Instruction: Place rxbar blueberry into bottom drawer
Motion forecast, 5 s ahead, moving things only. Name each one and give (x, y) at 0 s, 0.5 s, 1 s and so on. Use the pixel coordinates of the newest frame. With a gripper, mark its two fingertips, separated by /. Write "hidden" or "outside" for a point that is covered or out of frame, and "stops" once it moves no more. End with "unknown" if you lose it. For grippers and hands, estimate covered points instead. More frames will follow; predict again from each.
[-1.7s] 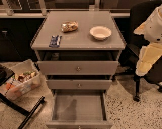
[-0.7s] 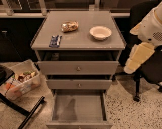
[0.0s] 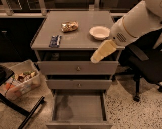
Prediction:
robot gripper with yellow fingers: (94, 61)/(111, 31) (93, 57)/(111, 28) (92, 55)/(112, 27) (82, 49)/(96, 29) (69, 45)/(83, 29) (58, 45)/(71, 31) (49, 46)/(63, 33) (44, 47)/(58, 34) (43, 48)/(56, 35) (44, 48)/(57, 37) (44, 48)/(56, 38)

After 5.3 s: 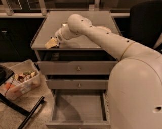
blue rxbar snack bar: (55, 42) (57, 43) (58, 43) (64, 42) (72, 43) (79, 58) (86, 75) (85, 85) (83, 88) (81, 93) (81, 99)
robot gripper with yellow fingers: (47, 47)/(54, 41) (49, 45)/(52, 43) (50, 45)/(52, 43) (56, 44)/(59, 42) (63, 46)/(66, 43) (72, 60)/(74, 58) (79, 76)/(81, 74) (79, 86)/(81, 84) (77, 90)/(79, 88) (75, 95)/(77, 93) (76, 101)/(78, 99)

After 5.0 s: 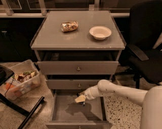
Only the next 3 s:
blue rxbar snack bar: (81, 99) (80, 102) (80, 105) (81, 110) (82, 114) (81, 113) (82, 113)
robot gripper with yellow fingers: (76, 101)/(78, 99) (75, 103)/(77, 101) (75, 106)/(77, 104) (77, 111)/(78, 110) (77, 115)/(79, 113) (77, 114)/(79, 112) (77, 114)/(79, 112)

